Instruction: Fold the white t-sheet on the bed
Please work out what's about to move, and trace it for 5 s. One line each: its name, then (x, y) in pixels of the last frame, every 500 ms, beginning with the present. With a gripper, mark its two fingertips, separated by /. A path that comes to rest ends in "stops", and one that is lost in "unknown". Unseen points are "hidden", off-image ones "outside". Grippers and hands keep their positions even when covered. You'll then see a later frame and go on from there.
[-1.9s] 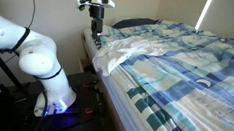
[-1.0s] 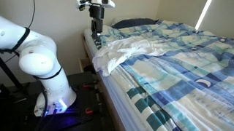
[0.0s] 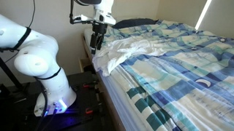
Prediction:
gripper: (94, 54)/(99, 50) (97, 55)/(102, 50) (98, 52)/(105, 48) (96, 55)/(106, 51) (101, 53)/(110, 48) (103, 53)/(111, 49) (107, 54)/(114, 49) (112, 55)/(115, 52) (113, 52)/(114, 52) (114, 48)/(114, 48) (113, 45)/(114, 44)

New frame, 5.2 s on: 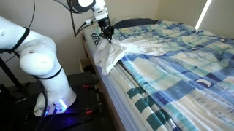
gripper: (112, 43)/(112, 42) (108, 40)/(109, 39) (106, 40)/(107, 40) (103, 42)/(108, 38) (109, 43)/(115, 36) (116, 37)/(120, 30) (124, 34)/(126, 29) (122, 34)/(123, 31) (123, 34)/(122, 32) (127, 34)/(123, 32) (128, 39)/(126, 36)

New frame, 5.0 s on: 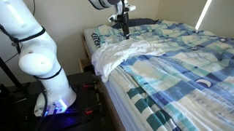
white t-shirt: (121, 54) (121, 54) (121, 54) (121, 54) (121, 54) (121, 54) (121, 54) (123, 52) (125, 49) (125, 50) (124, 52)
gripper: (128, 39)/(126, 36) (131, 39)/(128, 35) (137, 39)/(133, 36) (141, 43)/(135, 40) (139, 47)/(134, 44) (139, 46)/(137, 45) (139, 46)/(138, 45) (141, 37)/(141, 37) (144, 31)/(144, 31) (146, 27)/(146, 27) (147, 27)/(146, 27)

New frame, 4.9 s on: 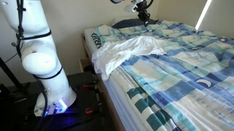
gripper: (147, 26)/(146, 26) (147, 33)/(143, 32) (145, 38)/(140, 36) (143, 39)/(141, 38) (142, 38)/(142, 38) (143, 36)/(143, 36) (144, 32)/(144, 32) (145, 29)/(144, 29) (146, 25)/(146, 25) (146, 29)/(143, 28) (145, 35)/(140, 33)

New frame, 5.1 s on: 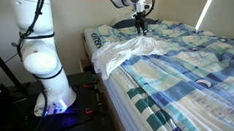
white t-shirt: (124, 52) (124, 52) (124, 52) (124, 52) (124, 52) (124, 52) (124, 52) (124, 51) (124, 50) (125, 48) (127, 46)
gripper: (145, 35)/(139, 33) (143, 36)/(140, 35) (141, 36)/(141, 36) (142, 36)/(141, 35) (142, 36)/(141, 36) (142, 36)/(141, 36) (141, 37)/(141, 37) (141, 37)/(141, 37) (142, 31)/(142, 31) (143, 25)/(143, 25) (146, 18)/(146, 18)

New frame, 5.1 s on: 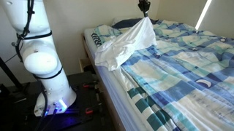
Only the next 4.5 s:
white t-shirt: (127, 45) (132, 41) (131, 42) (128, 44) (124, 45) (122, 44) (121, 45) (120, 46) (120, 47) (120, 48)
gripper: (146, 17)/(146, 17) (152, 9)/(151, 9) (149, 14)/(149, 14) (136, 20)/(136, 20) (120, 24)/(120, 24) (112, 23)/(112, 23) (107, 27)/(107, 27) (106, 28)/(106, 28) (107, 30)/(107, 30) (103, 39)/(103, 39)

